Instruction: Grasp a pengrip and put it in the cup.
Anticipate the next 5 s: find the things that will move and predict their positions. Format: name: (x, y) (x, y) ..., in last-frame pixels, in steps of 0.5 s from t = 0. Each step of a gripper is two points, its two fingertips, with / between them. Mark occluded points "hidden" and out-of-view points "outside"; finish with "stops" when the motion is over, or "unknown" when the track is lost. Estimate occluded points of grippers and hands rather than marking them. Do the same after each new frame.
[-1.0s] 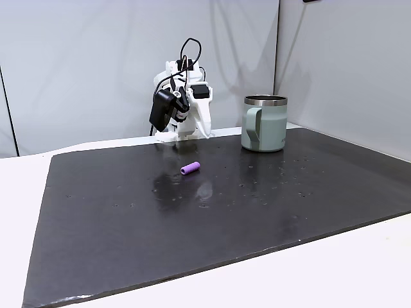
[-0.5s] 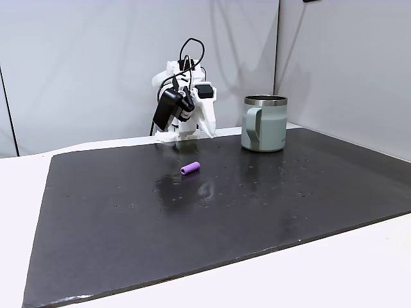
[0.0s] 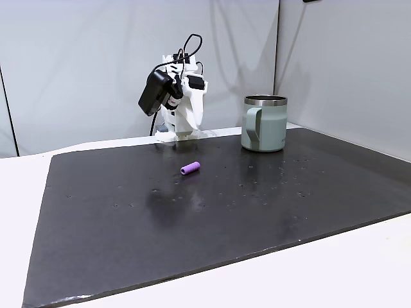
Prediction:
purple pen grip: (190, 168) (190, 168) (190, 168) (190, 168) (190, 168) (187, 167) (191, 161) (213, 117) (251, 77) (263, 77) hidden
white robot gripper: (199, 126)/(196, 130) (189, 120)/(184, 124) (192, 135)/(182, 140) (195, 158)/(183, 158) (196, 173)/(184, 169) (188, 169)/(184, 168) (191, 164)/(187, 162) (215, 119)/(210, 118) (253, 78)/(247, 78) (266, 76)/(260, 79) (276, 78)/(261, 82)

